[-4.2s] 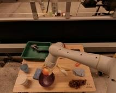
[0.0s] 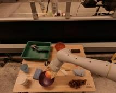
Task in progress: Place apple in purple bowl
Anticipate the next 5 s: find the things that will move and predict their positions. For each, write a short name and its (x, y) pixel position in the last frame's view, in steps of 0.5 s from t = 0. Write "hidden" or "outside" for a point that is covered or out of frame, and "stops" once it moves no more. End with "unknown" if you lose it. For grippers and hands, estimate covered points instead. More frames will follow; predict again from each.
orange-red apple: (48, 74) (48, 76) (48, 78) (47, 80) stops

